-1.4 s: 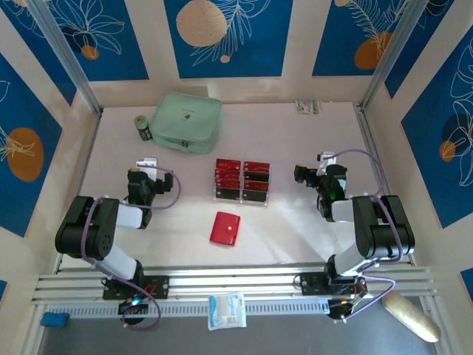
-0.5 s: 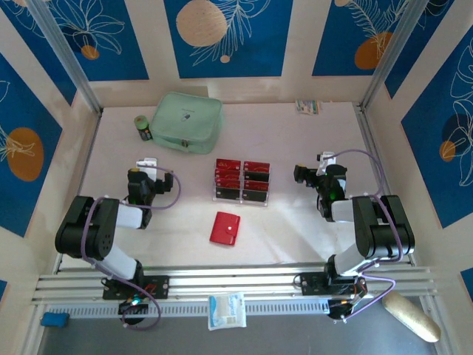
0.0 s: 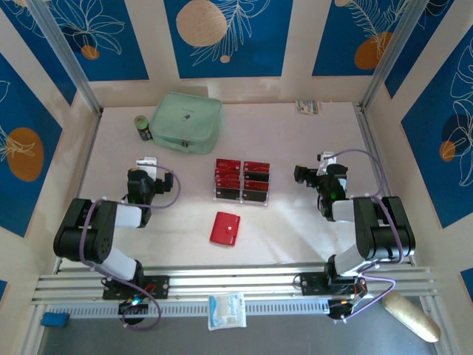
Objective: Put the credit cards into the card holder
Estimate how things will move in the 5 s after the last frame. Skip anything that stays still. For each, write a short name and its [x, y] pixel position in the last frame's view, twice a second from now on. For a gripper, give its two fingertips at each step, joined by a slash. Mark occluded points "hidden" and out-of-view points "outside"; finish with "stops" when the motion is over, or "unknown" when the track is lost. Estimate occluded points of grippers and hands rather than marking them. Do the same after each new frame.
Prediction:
clear card stand with credit cards: [242, 182] [242, 182] [242, 182] [242, 182] [242, 180] [242, 179] [259, 172] stops
robot's left gripper: [140, 170]/[166, 171] [127, 148]/[154, 141] [160, 189]/[186, 185] [174, 189]/[199, 188] [174, 190]/[199, 190] [180, 188]/[205, 189] [198, 180]/[223, 182] [188, 181]/[214, 181] [176, 208]/[202, 204] [180, 210]/[204, 205] [180, 213]/[204, 207]
robot's right gripper: [302, 166]/[326, 167] [323, 131]/[345, 143] [270, 192]/[291, 195] [270, 208]/[292, 207] [269, 204]/[291, 203] [271, 201]/[293, 200] [283, 194]/[305, 196] [281, 195]/[303, 200] [259, 227]/[267, 229] [236, 231]/[244, 233] [232, 235]/[241, 237]

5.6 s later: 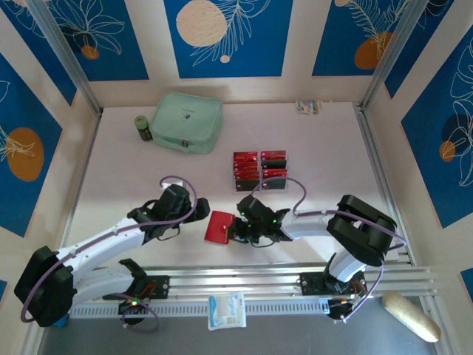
red card holder wallet: [220, 227] [225, 200] [228, 192] [223, 193] [223, 193] [218, 193] [214, 195] [211, 197] [217, 196] [222, 188] [224, 185]
robot's left gripper: [180, 212]/[204, 206] [188, 207]/[210, 201] [204, 180]/[223, 174] [214, 175]/[227, 171] [220, 176]/[222, 175] [215, 175]/[216, 174] [210, 177]/[210, 177] [209, 180]/[210, 180] [211, 181]/[212, 181] [214, 172]/[215, 171] [216, 169]/[217, 168]
robot's right gripper: [229, 235]/[230, 236] [234, 210]/[234, 210] [237, 201]/[238, 201] [233, 202]/[234, 202] [233, 203]/[233, 203] [235, 199]/[246, 201] [217, 193]/[233, 193] [224, 197]/[227, 197] [249, 203]/[259, 204] [241, 193]/[254, 198] [236, 188]/[241, 191]

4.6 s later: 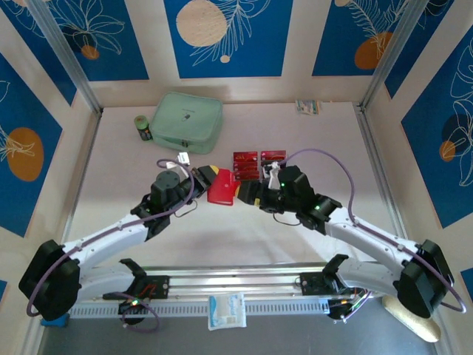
red card holder wallet: [222, 186] [224, 185] [226, 183] [227, 182] [229, 183] [235, 191] [243, 205] [245, 217] [240, 221] [236, 222] [234, 223]
robot's left gripper: [215, 170]/[216, 169] [216, 168]/[217, 167] [218, 166]/[219, 165] [220, 166]/[221, 165] [219, 175]/[225, 166] [202, 186]/[217, 177] [202, 192]/[222, 185] [208, 200]/[229, 194] [209, 209]/[230, 203] stops
robot's right gripper: [237, 192]/[249, 197] [236, 188]/[241, 191] [235, 186]/[239, 189] [235, 184]/[236, 185] [239, 183]/[239, 184] [246, 191]/[246, 192] [250, 208]/[251, 208] [250, 216]/[251, 216] [246, 218]/[248, 217] stops

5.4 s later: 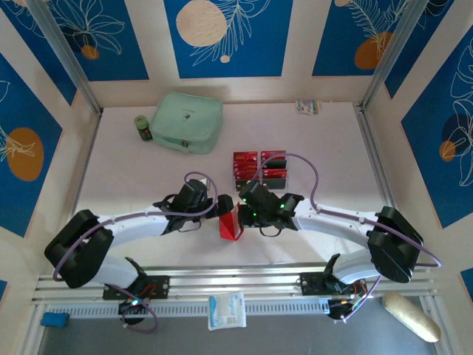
robot's left gripper: [209, 210]/[230, 204] [209, 210]/[230, 205] [209, 211]/[230, 206] [208, 210]/[229, 206] [215, 210]/[236, 206] [209, 219]/[231, 217] [194, 220]/[219, 222] [209, 201]/[233, 199] [232, 214]/[248, 204] [232, 218]/[247, 208] [224, 218]/[242, 212]
robot's right gripper: [242, 217]/[244, 217] [240, 218]/[244, 218] [239, 219]/[240, 219] [245, 219]/[246, 219] [244, 218]/[245, 218] [255, 222]/[255, 222] [253, 222]/[253, 222] [253, 220]/[253, 220] stops

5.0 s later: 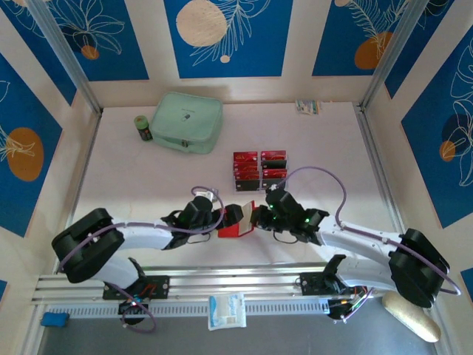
red card holder wallet: [236, 220] [230, 222] [223, 223] [221, 224] [221, 223] [226, 223] [237, 221] [238, 221] [239, 221] [240, 220] [245, 221]
robot's left gripper: [223, 219]/[242, 212] [214, 216]/[233, 211] [204, 216]/[224, 210] [206, 219]/[226, 214] [209, 212]/[227, 206] [214, 214]/[232, 208] [207, 211]/[224, 203] [206, 210]/[224, 203] [216, 214]/[235, 208] [217, 214]/[239, 212] [215, 214]/[239, 218]
robot's right gripper: [253, 217]/[253, 217] [244, 217]/[244, 217] [237, 218]/[238, 218] [235, 219]/[236, 219] [235, 218]/[236, 218] [239, 219]/[239, 219] [251, 215]/[252, 215] [245, 216]/[246, 216] [245, 216]/[246, 216] [249, 215]/[250, 216] [263, 223]/[265, 223]

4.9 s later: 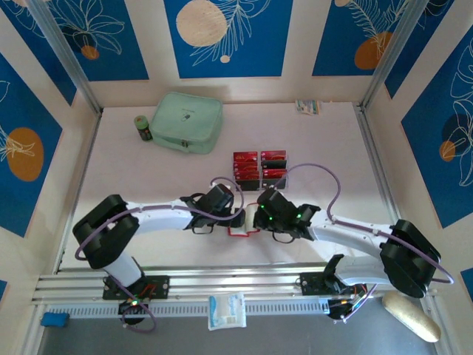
red card holder wallet: [245, 220] [248, 225] [244, 224] [239, 224] [239, 224] [243, 224] [244, 224] [240, 225] [237, 225] stops
robot's left gripper: [215, 215]/[239, 218] [214, 214]/[238, 219] [213, 215]/[237, 220] [210, 215]/[234, 220] [204, 218]/[229, 223] [204, 217]/[229, 222] [202, 214]/[227, 218] [194, 220]/[220, 224] [192, 221]/[217, 224] [191, 218]/[216, 221] [192, 216]/[217, 217]
robot's right gripper: [258, 218]/[259, 219] [268, 227]/[275, 229] [270, 224]/[272, 224] [253, 220]/[253, 220] [264, 220]/[270, 222] [263, 220]/[264, 220] [243, 219]/[252, 221] [242, 217]/[252, 218] [246, 215]/[247, 215] [235, 219]/[235, 219] [228, 222]/[229, 222]

